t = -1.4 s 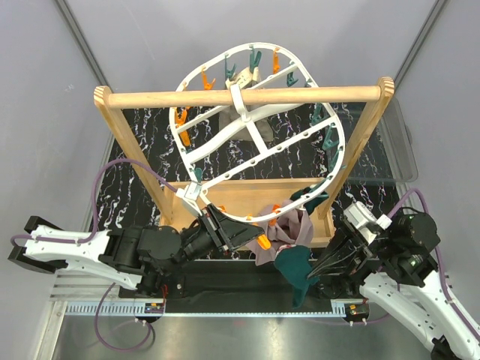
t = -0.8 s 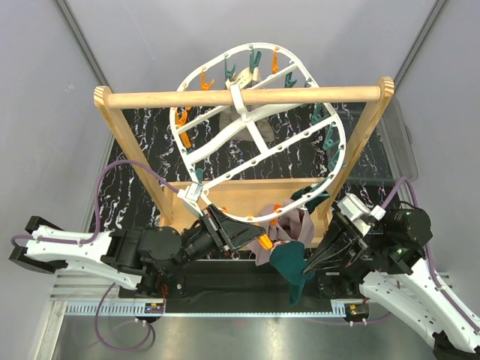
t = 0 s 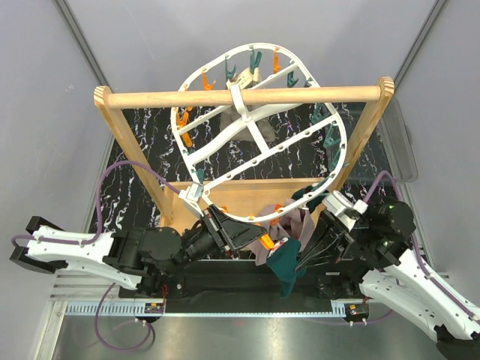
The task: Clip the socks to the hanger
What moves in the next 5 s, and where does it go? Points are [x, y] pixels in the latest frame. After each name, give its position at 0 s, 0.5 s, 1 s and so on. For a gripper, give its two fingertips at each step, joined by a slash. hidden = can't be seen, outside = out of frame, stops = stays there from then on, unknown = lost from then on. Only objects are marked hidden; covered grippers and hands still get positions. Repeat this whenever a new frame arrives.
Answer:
dark green sock: [286, 264] [279, 261] [279, 260] [277, 259] [272, 256] [265, 251] [253, 243] [248, 237] stops
white round clip hanger: [259, 133] [259, 133] [259, 133] [259, 133] [253, 131] [242, 126] [220, 125] [217, 131] stops
mauve pink socks: [283, 231] [283, 231] [282, 231] [282, 231] [280, 229] [276, 227] [275, 226] [279, 228] stops
grey and cream socks: [246, 110] [246, 110] [246, 110] [246, 110] [241, 108] [230, 101] [191, 105] [201, 109] [203, 111] [196, 114] [197, 113]
dark green sock: [310, 200] [309, 200] [308, 200] [308, 200] [304, 200] [298, 199] [291, 197] [297, 198] stops
robot's left gripper: [263, 231]/[265, 229] [263, 232]/[265, 230] [263, 232]/[265, 230] [263, 232]/[264, 230] [257, 233]/[261, 229] [249, 237]/[254, 228] [236, 242]/[242, 233] [218, 240]/[228, 239] [195, 235]/[204, 239] [172, 208]/[189, 212] [160, 213]/[169, 209]
robot's right gripper: [292, 266]/[292, 266] [286, 263]/[286, 263] [289, 262]/[289, 262] [282, 257]/[282, 257] [280, 255]/[280, 255] [272, 251]/[269, 244] [269, 253]/[260, 231] [275, 251]/[273, 226] [302, 232]/[314, 218] [328, 210]/[349, 212] [332, 199]/[358, 204]

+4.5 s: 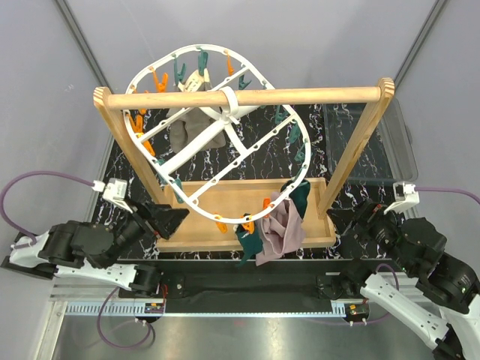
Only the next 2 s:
robot's left gripper: [170, 206]/[187, 210] [158, 213]/[167, 209] [162, 212]/[179, 206] [173, 221]/[194, 218] [197, 232]/[215, 229]
robot's right gripper: [329, 209]/[351, 211] [334, 198]/[360, 204] [344, 196]/[371, 208] [326, 206]/[346, 214] [290, 215]/[305, 217]

